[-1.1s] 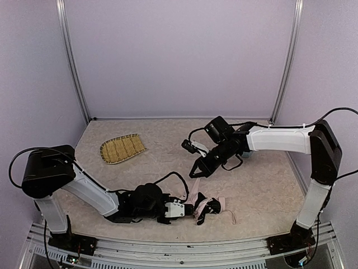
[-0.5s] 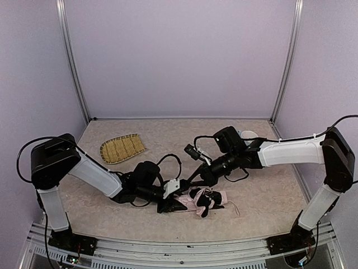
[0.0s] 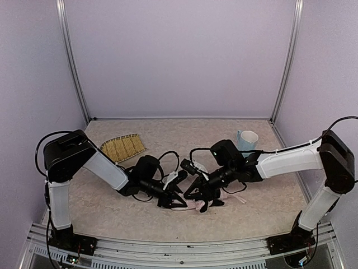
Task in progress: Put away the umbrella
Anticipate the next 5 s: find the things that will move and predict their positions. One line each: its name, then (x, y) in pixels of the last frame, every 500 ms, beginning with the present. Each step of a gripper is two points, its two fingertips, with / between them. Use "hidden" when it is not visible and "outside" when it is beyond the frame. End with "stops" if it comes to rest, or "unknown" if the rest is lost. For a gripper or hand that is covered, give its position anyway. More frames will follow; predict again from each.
pink and black folded umbrella: (199, 200) (197, 197) (194, 191) (191, 182) (190, 176) (193, 179) (190, 178) (182, 169) (194, 184) stops
robot's left gripper: (187, 199)/(187, 204) (188, 197)/(188, 200) (183, 194)/(184, 196) (178, 181)/(179, 184) (177, 179)/(179, 182) (180, 180)/(183, 184) (180, 180)/(182, 184) (168, 170)/(171, 176) (178, 184)/(179, 191) (174, 185)/(178, 209) (149, 173)/(159, 197)
robot's right gripper: (184, 197)/(184, 197) (181, 199)/(181, 199) (180, 202)/(180, 202) (187, 208)/(188, 206) (191, 206)/(192, 203) (187, 181)/(187, 181) (193, 188)/(193, 188) (209, 148)/(210, 147) (213, 152)/(215, 150) (201, 171)/(206, 160) (188, 196)/(189, 177)

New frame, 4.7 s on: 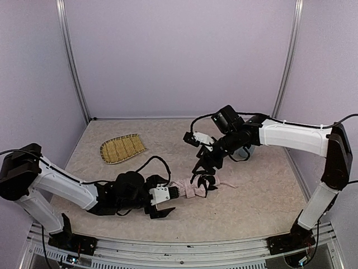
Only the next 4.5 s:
pink and black folded umbrella: (195, 186) (193, 184) (191, 182) (169, 135) (156, 142) (157, 170) (175, 139) (194, 159) (194, 177) (194, 177)
robot's left gripper: (169, 182)/(174, 207) (146, 175)/(156, 198) (143, 171)/(154, 195) (112, 141)/(133, 154) (91, 133)/(115, 137) (99, 137)/(122, 143) (99, 137)/(122, 143) (104, 139)/(126, 147) (106, 141)/(128, 150) (92, 140)/(113, 142)
robot's right gripper: (193, 172)/(198, 158) (187, 191)/(187, 172) (188, 188)/(187, 179) (168, 158)/(170, 152) (152, 111)/(154, 105) (151, 174)/(152, 170) (171, 141)/(175, 137) (188, 163)/(196, 149) (198, 123)/(212, 108) (278, 128)/(296, 130)

